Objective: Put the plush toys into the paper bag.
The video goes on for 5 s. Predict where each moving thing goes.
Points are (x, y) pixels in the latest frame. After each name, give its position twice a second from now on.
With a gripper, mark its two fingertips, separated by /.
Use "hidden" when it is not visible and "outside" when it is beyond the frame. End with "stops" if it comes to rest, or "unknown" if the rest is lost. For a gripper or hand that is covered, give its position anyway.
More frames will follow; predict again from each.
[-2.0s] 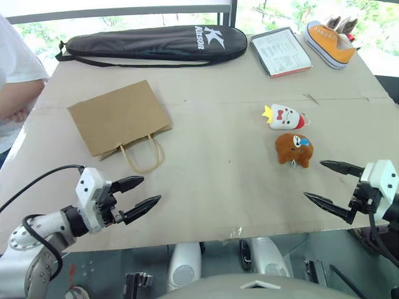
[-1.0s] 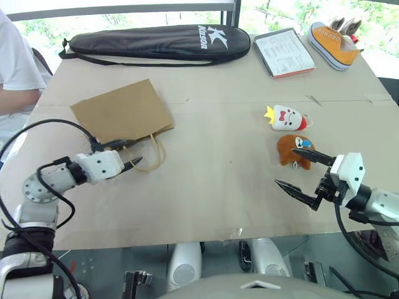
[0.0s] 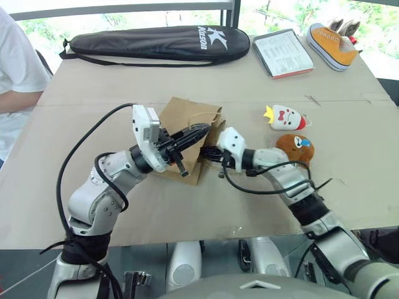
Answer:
brown paper bag: (183, 141) (173, 139) (173, 136) (177, 137) (182, 137) (184, 137) (185, 139) (185, 141) (182, 139) (170, 140) (170, 147)
brown bear plush toy: (294, 149) (292, 149) (292, 149) (262, 145) (232, 141) hidden hidden (197, 144) (196, 141) hidden hidden
white plush toy with red cap: (286, 118) (282, 117) (282, 117) (282, 117) (282, 117) (281, 116) (281, 117) (281, 118) (258, 115) hidden (192, 149)
left gripper: (209, 125)/(210, 128) (169, 95)/(171, 97) (185, 102)/(186, 103) (193, 101)/(195, 103) (202, 100)/(204, 102) (215, 105)/(216, 107) (210, 107)/(211, 108) (205, 108)/(206, 110) (205, 100)/(206, 102) (217, 97)/(218, 99) (204, 108)/(205, 110)
right gripper: (199, 149)/(199, 154) (186, 153)/(186, 157) (237, 111)/(221, 134) (226, 119)/(216, 135) (216, 126)/(211, 137) (192, 133)/(192, 139) (236, 123)/(234, 130) (281, 113)/(277, 122) (263, 108)/(259, 114) (184, 134)/(184, 140) (202, 130)/(202, 158)

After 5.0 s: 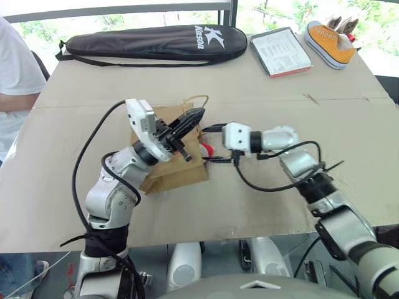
brown paper bag: (170, 147) (168, 146) (169, 146) (170, 146) (170, 146) (185, 134) (168, 121) (175, 122) (176, 123) (211, 116) (232, 109)
white plush toy with red cap: (192, 149) (198, 150) (199, 152) (199, 152) (199, 151) (208, 137) (189, 135) (196, 136) (196, 134) (214, 116) (218, 101)
left gripper: (204, 108)/(205, 110) (183, 94)/(185, 97) (174, 93)/(176, 95) (176, 94)/(178, 97) (176, 96)/(178, 98) (161, 75)/(163, 78) (166, 69)/(168, 72) (160, 59)/(163, 62) (153, 58)/(156, 60) (174, 61)/(176, 64) (199, 61)/(200, 63)
right gripper: (202, 130)/(202, 158) (241, 134)/(228, 149) (227, 140)/(226, 142) (245, 125)/(243, 126) (239, 140)/(238, 141) (248, 78)/(246, 81) (260, 116)/(258, 118) (234, 141)/(232, 143) (231, 115)/(229, 116) (246, 69)/(243, 71) (256, 72)/(253, 74)

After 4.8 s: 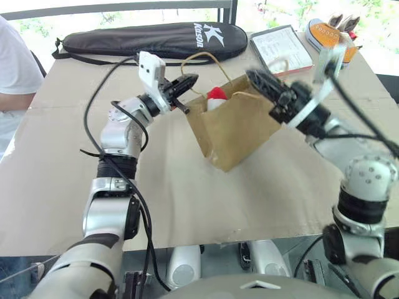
brown paper bag: (232, 120) (233, 93) (222, 90) (198, 95) (184, 92) (184, 93) (177, 93) (173, 89) (189, 95) (192, 97) (197, 92)
brown bear plush toy: hidden (236, 100) (227, 103) (204, 103) (190, 96) hidden hidden hidden (198, 97) (199, 97) hidden
white plush toy with red cap: (216, 108) (221, 89) (212, 87) (189, 92) (173, 90) (173, 87) (166, 88) (159, 83) (188, 86) (190, 87) (192, 83)
left gripper: (197, 74)/(198, 77) (202, 41)/(204, 43) (189, 33)/(191, 36) (167, 61)/(178, 72) (154, 82)/(171, 97) (141, 89)/(155, 104) (149, 103)/(170, 116) (145, 108)/(172, 116) (162, 100)/(188, 107) (163, 110)/(187, 121) (175, 109)/(201, 117)
right gripper: (249, 70)/(246, 72) (267, 75)/(265, 78) (267, 72)/(265, 74) (270, 91)/(259, 103) (269, 117)/(258, 130) (245, 113)/(241, 118) (206, 103)/(204, 107) (170, 118)/(170, 123) (178, 123)/(177, 128) (207, 115)/(205, 120) (207, 107)/(204, 111)

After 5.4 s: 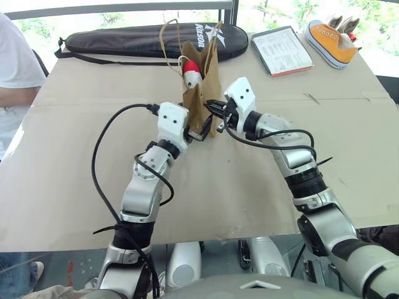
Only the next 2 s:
brown paper bag: (201, 89) (212, 94) (227, 111) (218, 129) (216, 131)
white plush toy with red cap: (193, 80) (208, 79) (226, 92) (223, 117) (221, 118)
left gripper: (185, 107)/(213, 115) (191, 107)/(202, 110) (189, 116)/(193, 120) (175, 127)/(181, 142) (152, 137)/(166, 156)
right gripper: (206, 100)/(204, 105) (230, 113)/(223, 126) (278, 131)/(259, 163) (306, 135)/(284, 166) (315, 138)/(292, 165)

